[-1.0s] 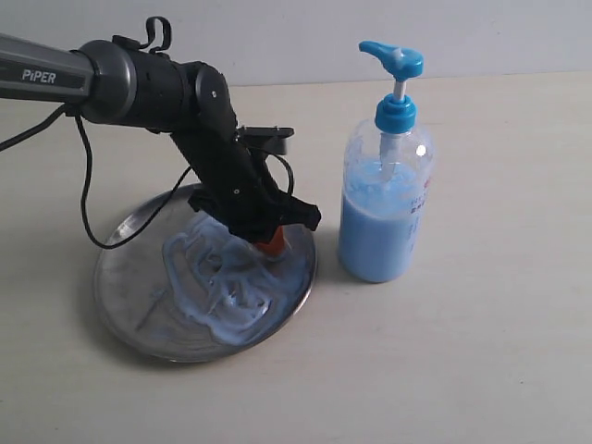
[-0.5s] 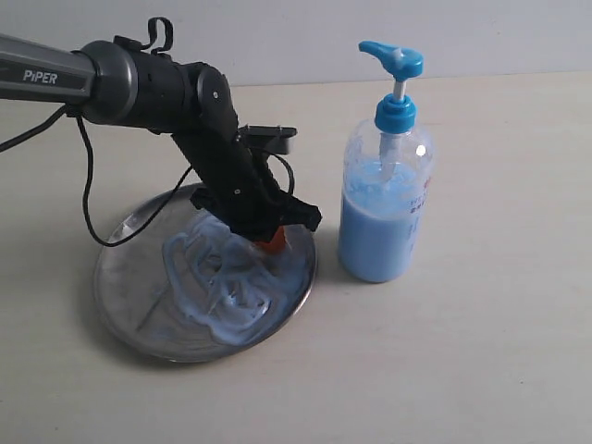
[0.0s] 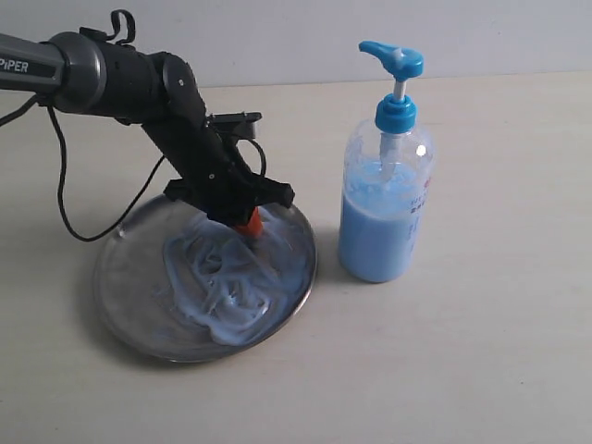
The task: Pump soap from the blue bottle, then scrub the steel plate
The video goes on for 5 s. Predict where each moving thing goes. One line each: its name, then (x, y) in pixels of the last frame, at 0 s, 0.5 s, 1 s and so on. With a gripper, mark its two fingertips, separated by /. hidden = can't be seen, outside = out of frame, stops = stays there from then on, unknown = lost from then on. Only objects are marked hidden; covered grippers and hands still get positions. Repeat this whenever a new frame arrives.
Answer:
robot's left gripper: (261, 235)/(262, 235) (288, 267)/(289, 267) (290, 211)/(290, 211) (260, 144)/(261, 144) (157, 125)/(158, 126) (10, 33)/(11, 33) outside stops

